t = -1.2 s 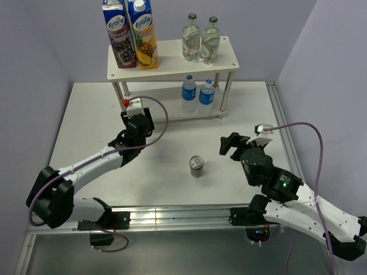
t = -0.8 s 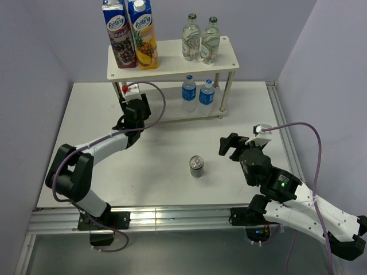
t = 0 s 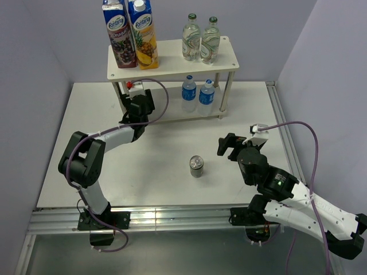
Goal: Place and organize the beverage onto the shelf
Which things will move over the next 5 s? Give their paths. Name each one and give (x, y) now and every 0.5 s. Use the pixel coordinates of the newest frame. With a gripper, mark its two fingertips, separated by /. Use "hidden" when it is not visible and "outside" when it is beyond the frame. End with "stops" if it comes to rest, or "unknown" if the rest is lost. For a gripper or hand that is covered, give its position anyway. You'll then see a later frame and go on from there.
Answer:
black and yellow can: (197, 166) (197, 166) (197, 166) (197, 166) (197, 165) (198, 162) (186, 143) (159, 108) (156, 102) stops
robot's left gripper: (132, 101)/(147, 98) (128, 104)/(147, 99) (133, 123)/(153, 120) (159, 163)/(175, 168) (180, 163)/(196, 171) (192, 160)/(205, 168) (180, 143)/(190, 146) (153, 101)/(164, 100) (151, 102)/(161, 101) (149, 101)/(165, 99) (148, 108)/(165, 107)

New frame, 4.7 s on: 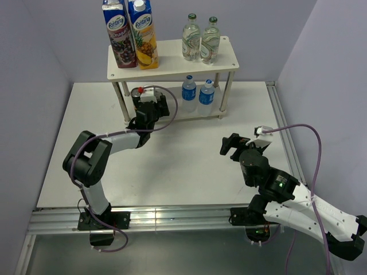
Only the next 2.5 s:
robot's left gripper: (148, 103)/(165, 102) (146, 111)/(163, 109) (145, 128)/(165, 127) (117, 115)/(141, 110) (107, 124)/(132, 121) (106, 124)/(131, 121)
robot's right gripper: (224, 137)/(244, 142) (226, 137)/(246, 142) (221, 140)/(241, 144) (223, 108)/(246, 109) (229, 115)/(252, 113) (226, 116)/(249, 114)

